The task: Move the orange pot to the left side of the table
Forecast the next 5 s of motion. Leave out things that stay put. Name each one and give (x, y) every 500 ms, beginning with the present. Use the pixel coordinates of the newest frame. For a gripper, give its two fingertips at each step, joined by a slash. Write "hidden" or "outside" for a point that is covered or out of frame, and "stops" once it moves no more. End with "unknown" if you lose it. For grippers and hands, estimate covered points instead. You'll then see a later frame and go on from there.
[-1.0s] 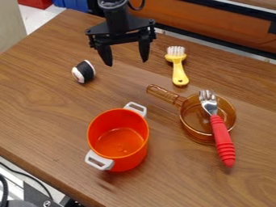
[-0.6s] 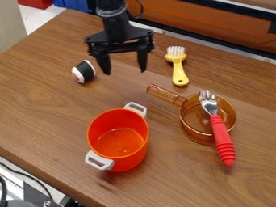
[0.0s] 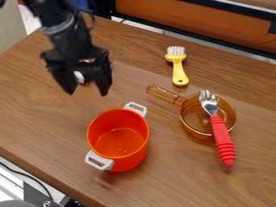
orange pot with gray handles: (118, 138) (118, 138) (116, 138) (105, 127) (88, 111) (71, 94) (59, 83) (58, 87) stops
black robot gripper: (71, 94)/(104, 96) (63, 121)/(95, 128) (79, 138)/(109, 147) (76, 134)/(99, 141) (60, 119)/(78, 124) (44, 105)/(56, 106) (34, 95)/(42, 94) (33, 99)/(40, 96) (24, 100)/(45, 97) (14, 80)/(49, 75) (35, 79)/(74, 74)

